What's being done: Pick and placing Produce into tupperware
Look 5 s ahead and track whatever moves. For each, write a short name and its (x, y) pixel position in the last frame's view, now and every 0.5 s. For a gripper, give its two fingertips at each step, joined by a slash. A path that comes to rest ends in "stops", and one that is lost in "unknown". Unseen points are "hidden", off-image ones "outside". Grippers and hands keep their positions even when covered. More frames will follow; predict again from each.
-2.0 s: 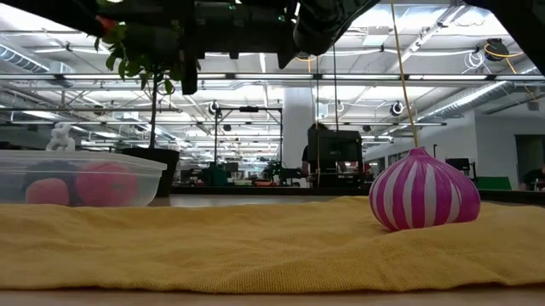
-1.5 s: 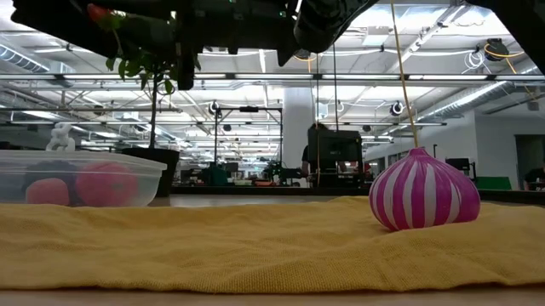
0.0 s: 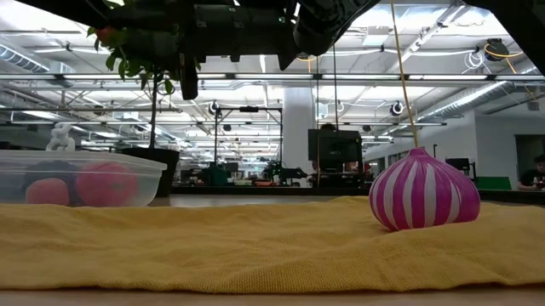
red toy strawberry: (107, 35) (104, 38) (101, 40) (97, 49) (92, 82) (87, 115) (83, 143) (83, 153) (83, 159) hidden hidden
robot's left gripper: (122, 30)/(108, 29) (117, 38)/(106, 38) (116, 38)/(107, 38) (111, 45)/(102, 45) (84, 91)/(75, 91) (81, 136)/(75, 137) (95, 141)/(93, 142) (89, 157)/(86, 159) (90, 157)/(85, 159) (90, 125)/(75, 123) (35, 93)/outside
robot's right gripper: (101, 19)/(106, 37) (99, 14)/(105, 33) (99, 13)/(104, 31) outside/(103, 22) (97, 2)/(104, 24) (98, 10)/(105, 31) (97, 14)/(104, 35) (96, 16)/(103, 38) (96, 16)/(103, 37) outside/(112, 8) outside

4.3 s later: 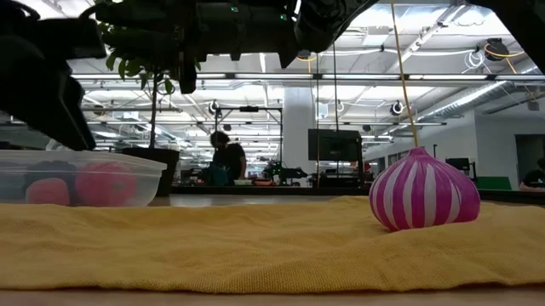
robot's left gripper: (95, 150)/(87, 154) (57, 102)/(30, 88) (36, 81)/outside (45, 81)/(1, 53) (45, 81)/(1, 53) (28, 82)/outside outside outside outside outside outside
robot's right gripper: (97, 13)/(104, 34) outside (353, 45)/(334, 66) (327, 60)/(322, 81) (394, 79)/(389, 96) (456, 22)/(455, 37) outside/(542, 41) (502, 45)/(489, 67) (451, 37)/(445, 59) (436, 26)/(427, 50) (446, 7)/(432, 38)

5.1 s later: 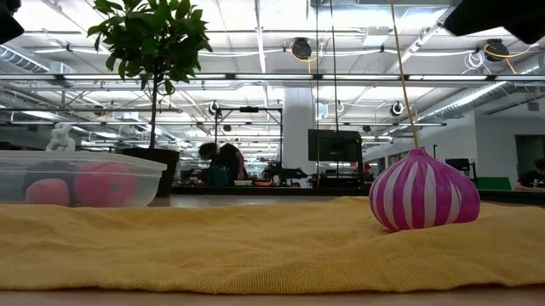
robot's right gripper: outside/(445, 32) outside outside/(432, 2) (452, 13)/(401, 89) (413, 93)/(373, 139) (407, 170)/(379, 184) (406, 196)/(384, 205) (406, 193)/(386, 207) (419, 200)/(391, 215) (414, 204)/(391, 218) (408, 208)/(393, 220)

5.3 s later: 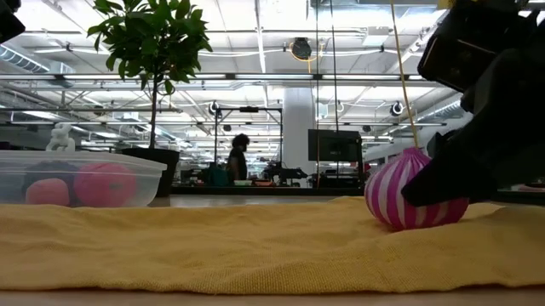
purple striped toy onion: (416, 190) (392, 137) (294, 67) (182, 28) (97, 12) (64, 3) (61, 6) (67, 14) (70, 22) stops
robot's left gripper: outside outside outside outside (9, 43)/outside (39, 51)/outside (69, 37)/(9, 28) (96, 47)/(53, 41) (98, 40)/(49, 32) (111, 47)/(65, 42) (110, 41)/(59, 31)
robot's right gripper: (403, 202)/(389, 214) (389, 163)/(374, 185) (283, 68)/(289, 108) outside/(185, 32) outside/(79, 29) outside/(61, 28) outside/(67, 40) outside/(69, 48) outside/(73, 55) stops

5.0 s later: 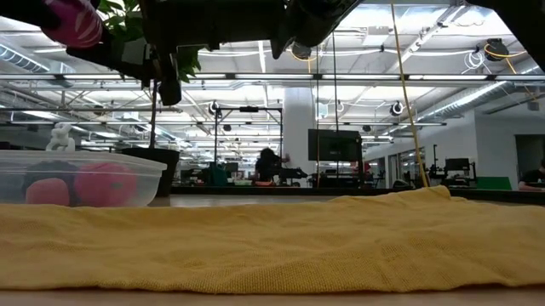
purple striped toy onion: (70, 18) (70, 21) (69, 20) (69, 20) (69, 20) (69, 21) (68, 22) (67, 22) (65, 23) (64, 30) (62, 37)
robot's left gripper: (110, 41)/(59, 31) (115, 48)/(67, 36) (113, 48)/(64, 34) (113, 48)/(65, 33) (114, 49)/(66, 34) (109, 48)/(73, 37) (111, 50)/(70, 36) (109, 53)/(68, 40) (108, 54)/(65, 40) (107, 60)/(67, 47) (106, 62)/(66, 50)
robot's right gripper: outside/(72, 51) outside/(70, 51) outside/(69, 50) outside/(69, 49) outside/(69, 49) outside/(69, 49) outside/(68, 45) outside/(64, 38) outside/(64, 38) outside/(70, 47) outside/(75, 64)

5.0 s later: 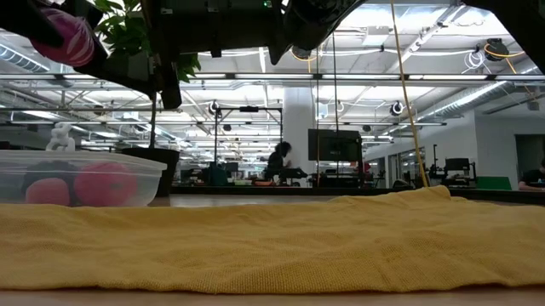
purple striped toy onion: (62, 37) (66, 43) (65, 49) (68, 76) (96, 117) (116, 144) (123, 162) (126, 171) (129, 181) stops
robot's left gripper: (106, 62)/(66, 50) (108, 63)/(70, 54) (105, 72)/(70, 64) (103, 91)/(76, 86) (124, 132)/(112, 126) (138, 166)/(135, 165) (138, 173)/(136, 171) (136, 173)/(132, 171) (120, 83)/(92, 46) outside outside
robot's right gripper: outside/(75, 64) (45, 16)/(87, 84) (82, 11)/(116, 71) outside/(160, 45) outside outside/(174, 2) outside outside outside/(177, 4) outside outside

